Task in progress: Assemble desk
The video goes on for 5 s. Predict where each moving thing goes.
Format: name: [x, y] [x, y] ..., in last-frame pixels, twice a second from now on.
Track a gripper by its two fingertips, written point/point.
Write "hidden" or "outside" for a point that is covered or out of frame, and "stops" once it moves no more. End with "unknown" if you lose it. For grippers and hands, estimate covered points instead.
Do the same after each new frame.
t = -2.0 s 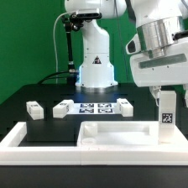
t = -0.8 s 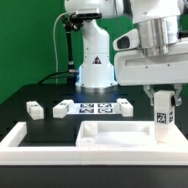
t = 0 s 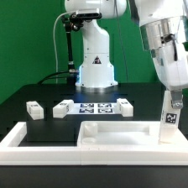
white desk leg: [170, 118] [167, 118] [167, 118] [168, 119] [168, 119] [167, 119] stops
robot gripper: [169, 103]/[177, 108] [158, 105]/[185, 109] [149, 105]/[186, 104] [156, 105]/[183, 104] [160, 104]/[177, 106] [162, 104]/[172, 108] [157, 105]/[179, 110] [149, 107]/[185, 108] [148, 108]/[182, 106] [152, 107]/[176, 107] [157, 106]/[172, 109]

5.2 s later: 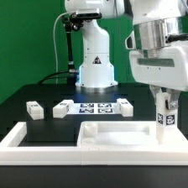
white desk leg: [167, 120] [167, 120] [164, 119] [159, 118] [155, 118] stops
white square desk top: [128, 137] [127, 137] [122, 127] [119, 129] [119, 134] stops
robot gripper: [159, 105]/[171, 110] [164, 105]/[167, 110] [168, 103]/[166, 110] [172, 102]/[165, 111] [176, 89]/[169, 96] [179, 71]/[174, 74] [179, 71]/[180, 73] [177, 70]/[186, 68] [169, 74]/[186, 69] [157, 81]/[186, 76] [152, 86]/[185, 81]

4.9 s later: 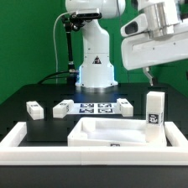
white desk leg: [125, 107] [125, 107] [125, 107] [125, 107] [125, 107] [125, 107] [125, 107] [125, 107] [124, 107] [123, 107] [114, 93]
robot gripper: [155, 85]/[186, 79] [142, 91]/[173, 87] [129, 97]/[158, 94] [122, 100]/[150, 99] [118, 102]/[146, 101] [116, 104]/[143, 104] [114, 107]/[142, 107] [114, 109]/[140, 109] [115, 109]/[132, 109] [117, 109]/[129, 109] [107, 94]/[120, 95]

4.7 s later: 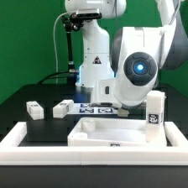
white desk leg: [123, 108] [108, 83] [109, 79] [110, 76] [106, 79] [99, 83] [90, 90] [85, 98] [83, 103] [79, 105] [80, 107]
robot gripper: [117, 109]/[129, 110] [101, 85]/[114, 85] [99, 77]/[115, 77] [98, 69]/[115, 69] [94, 67]/[112, 66] [89, 69]/[107, 68] [80, 76]/[99, 76] [75, 83]/[95, 84] [73, 87]/[93, 89] [70, 89]/[89, 91] [71, 91]/[90, 93]

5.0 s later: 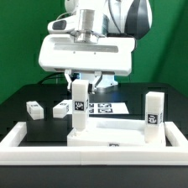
white desk leg: [154, 118] [155, 118] [155, 118] [155, 118] [155, 118] [155, 118] [155, 118] [157, 117] [159, 115] [158, 111] [157, 109]
white desk leg: [80, 107] [82, 108] [81, 111] [81, 112] [81, 112] [81, 112] [81, 112] [83, 113] [86, 114] [91, 115] [92, 116]
robot gripper: [71, 91]/[90, 93] [73, 93]/[93, 94] [69, 93]/[98, 95] [67, 93]/[101, 96] [66, 94]/[101, 96] [66, 96]/[100, 98] [65, 98]/[99, 99] [70, 100]/[97, 101] [78, 100]/[92, 104] [88, 101]/[90, 107] [90, 102]/[106, 107]

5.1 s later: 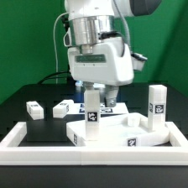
white desk leg: [157, 109] [157, 109] [157, 109] [156, 109] [164, 116] [167, 119] stops
white square desk top: [118, 131] [118, 131] [118, 131] [117, 132] [125, 136] [128, 137] stops
white desk leg: [93, 116] [93, 116] [93, 116] [93, 117] [92, 119] [89, 119] [88, 119] [88, 119] [87, 119] [88, 119] [89, 119]
robot gripper: [90, 102]/[110, 107] [81, 103]/[112, 105] [80, 105]/[110, 105] [83, 105]/[100, 107] [88, 105]/[93, 109] [87, 104]/[94, 111] [80, 104]/[101, 112] [72, 105]/[102, 110] [64, 105]/[97, 107] [67, 104]/[93, 107] [77, 103]/[89, 107]

